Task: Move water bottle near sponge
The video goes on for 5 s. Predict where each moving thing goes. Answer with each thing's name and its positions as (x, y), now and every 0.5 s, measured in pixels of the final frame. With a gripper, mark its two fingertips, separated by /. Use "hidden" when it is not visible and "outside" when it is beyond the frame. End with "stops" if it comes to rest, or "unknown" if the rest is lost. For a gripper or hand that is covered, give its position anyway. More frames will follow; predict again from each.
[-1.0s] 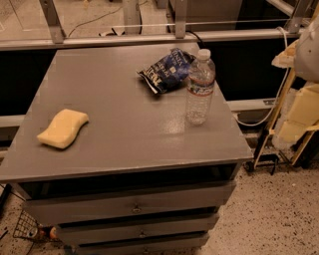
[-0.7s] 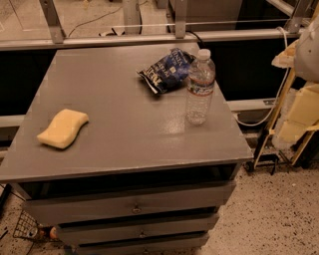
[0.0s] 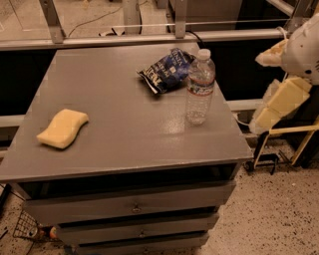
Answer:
clear plastic water bottle: (200, 88) (200, 88) (200, 88) (200, 88) (200, 88) (197, 87) (187, 82) (181, 77) (179, 76) (153, 76) (119, 79)
robot gripper with yellow fingers: (257, 59)/(254, 130) (244, 64)/(235, 127) (237, 67)/(223, 125) (230, 64)/(212, 118) (219, 65)/(201, 113) (208, 68)/(193, 104) (196, 67)/(183, 89) (190, 62)/(178, 83) (188, 60)/(176, 81) (161, 59)/(150, 82) (125, 61)/(117, 85)

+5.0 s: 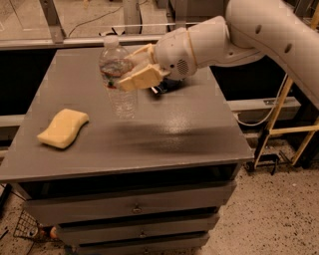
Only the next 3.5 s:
clear plastic water bottle: (119, 79) (97, 89) (87, 96) (82, 101) (82, 102) (81, 102) stops
robot gripper with yellow fingers: (125, 61)/(117, 85) (104, 70)/(97, 95) (93, 77)/(88, 101) (88, 81)/(83, 105) (87, 82)/(82, 105) (85, 82)/(80, 106) (86, 79)/(83, 112) (87, 73)/(89, 121)

